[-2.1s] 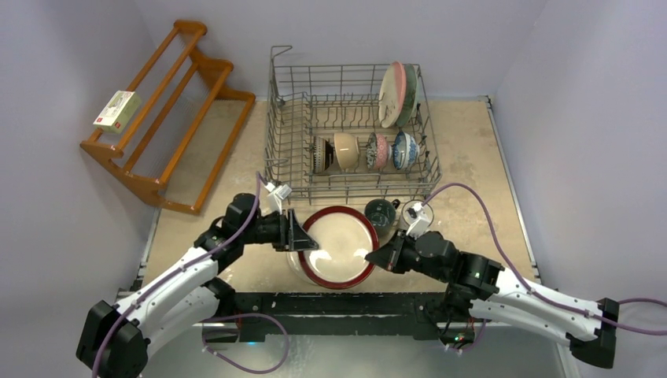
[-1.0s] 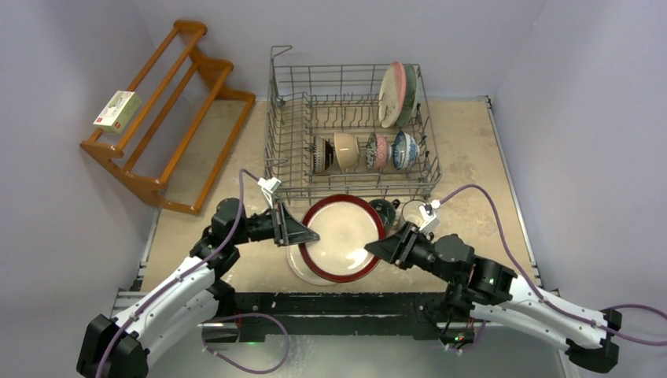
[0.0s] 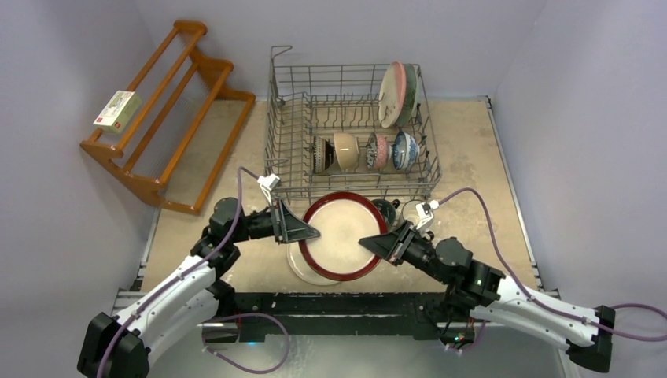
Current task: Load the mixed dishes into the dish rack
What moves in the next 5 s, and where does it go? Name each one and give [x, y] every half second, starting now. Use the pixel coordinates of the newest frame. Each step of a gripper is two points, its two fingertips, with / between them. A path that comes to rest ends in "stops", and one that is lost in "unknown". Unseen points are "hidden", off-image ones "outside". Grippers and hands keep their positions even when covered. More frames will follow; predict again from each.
red-rimmed cream plate: [343, 236] [339, 224] [335, 212] [326, 174] [338, 119] [356, 88] [368, 81] [372, 80] [375, 79] hidden hidden
robot's left gripper: [318, 233]/[319, 232] [316, 227]/[319, 227] [295, 203]/[309, 205] [267, 187]/[293, 189] [259, 189]/[287, 193] [262, 198]/[289, 201] stops
robot's right gripper: [360, 241]/[361, 242] [359, 235]/[361, 236] [353, 220]/[357, 220] [342, 178]/[347, 178] [351, 125]/[357, 126] [368, 95]/[374, 96] [385, 84]/[390, 85] [385, 75]/[391, 75] [383, 76]/[389, 76] [380, 82]/[385, 81] [378, 85]/[383, 85]

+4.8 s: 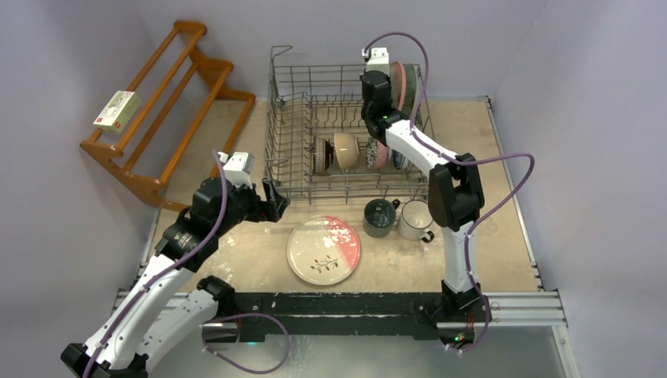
robot's right gripper: [379, 82]/[384, 82] [377, 87]/[382, 87] [377, 88]/[382, 88] [375, 93]/[380, 93] [375, 93]/[380, 93] [364, 100]/[377, 102] [369, 93]/[385, 96] [382, 98]/[396, 102] [382, 92]/[400, 98] [380, 90]/[401, 96] [382, 100]/[404, 104]

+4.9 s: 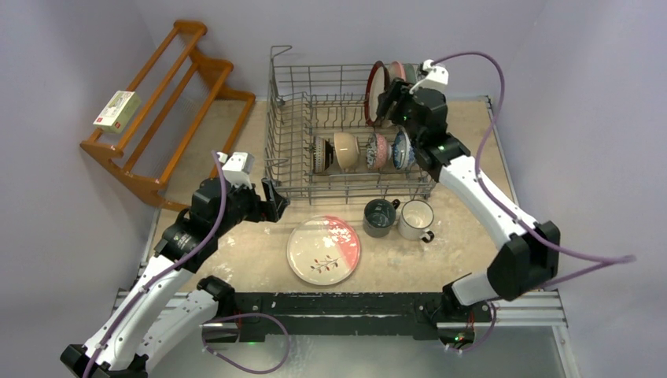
robot's left gripper: [261, 196]/[288, 200] [261, 201]/[287, 204] [263, 214]/[286, 212] [275, 241]/[298, 240] [280, 252]/[296, 251] [286, 253]/[290, 253] [287, 251]/[289, 251] [287, 252]/[288, 251] [289, 251]/[290, 251] [284, 256]/[298, 253] [287, 260]/[302, 256]
robot's right gripper: [382, 95]/[405, 100] [379, 134]/[400, 132] [355, 198]/[372, 190] [351, 236]/[368, 231] [350, 252]/[366, 250] [351, 251]/[365, 251] [354, 255]/[364, 255] [353, 253]/[357, 254] [358, 255]/[358, 255] [363, 257]/[363, 257] [364, 257]/[364, 257]

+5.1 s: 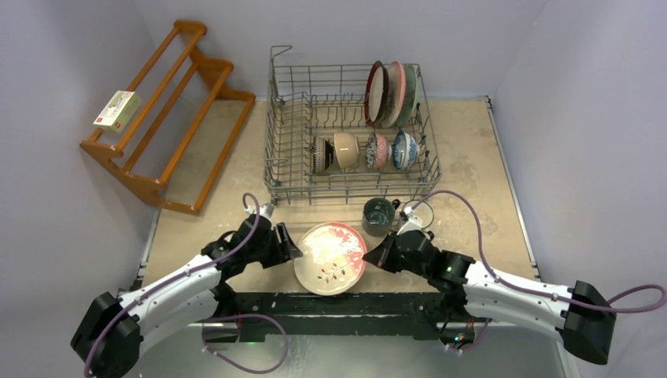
robot's left gripper: [287, 258]/[301, 253] [290, 260]/[303, 255] [297, 263]/[303, 261] [298, 263]/[299, 262] [296, 259]/[297, 259] [298, 264]/[299, 263] [299, 263]/[300, 263] [292, 263]/[293, 262] [285, 254]/[289, 253] stops

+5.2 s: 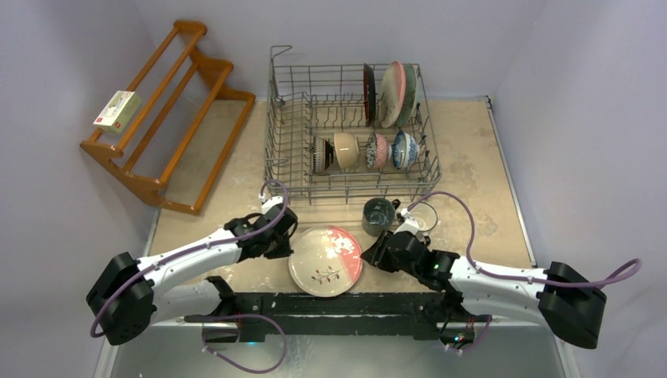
cream and pink plate with twig pattern: [325, 261] [325, 261] [325, 261] [325, 261] [324, 261] [325, 260] [326, 258] [328, 255] [330, 255] [331, 254] [331, 248]
robot's left gripper: [287, 252]/[289, 251] [287, 254]/[288, 253] [287, 253]/[288, 253] [287, 254]/[288, 254] [286, 253]/[287, 253] [288, 254]/[289, 254] [291, 253]/[292, 253] [295, 251]/[296, 251] [297, 251]/[298, 251] [297, 252]/[299, 251] [295, 236]/[309, 237]
robot's right gripper: [362, 255]/[370, 258] [362, 255]/[369, 258] [361, 255]/[369, 258] [354, 257]/[362, 260] [349, 258]/[356, 261] [349, 259]/[356, 261] [348, 254]/[352, 256] [349, 255]/[352, 257] [349, 255]/[352, 257] [351, 256]/[353, 257] [352, 250]/[354, 250]

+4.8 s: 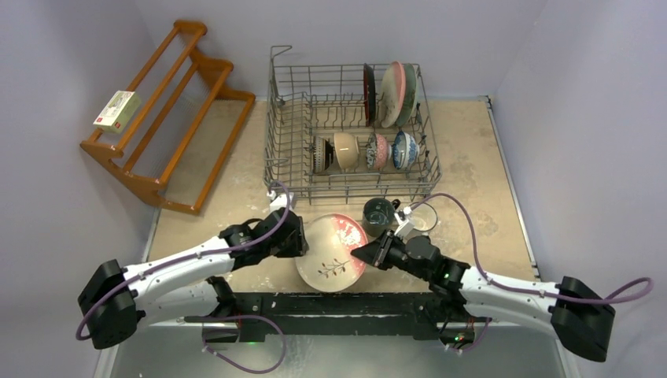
cream and pink plate with twig pattern: [331, 253] [329, 238] [326, 223] [322, 172] [323, 119] [341, 81] [339, 79] [345, 77] hidden hidden [350, 88]
robot's left gripper: [296, 247]/[307, 247] [283, 211]/[303, 213] [242, 184]/[274, 181] [214, 183]/[247, 176] [215, 184]/[248, 178] [213, 184]/[246, 176] [213, 182]/[246, 175] [215, 180]/[247, 173] [217, 179]/[249, 173] stops
robot's right gripper: [352, 252]/[353, 253] [352, 243]/[354, 243] [350, 226]/[352, 226] [348, 174]/[351, 173] [344, 122]/[348, 122] [353, 84]/[357, 85] [346, 81]/[350, 80] [357, 72]/[361, 72] [360, 76]/[363, 76] [354, 84]/[358, 84] [356, 89]/[360, 89]

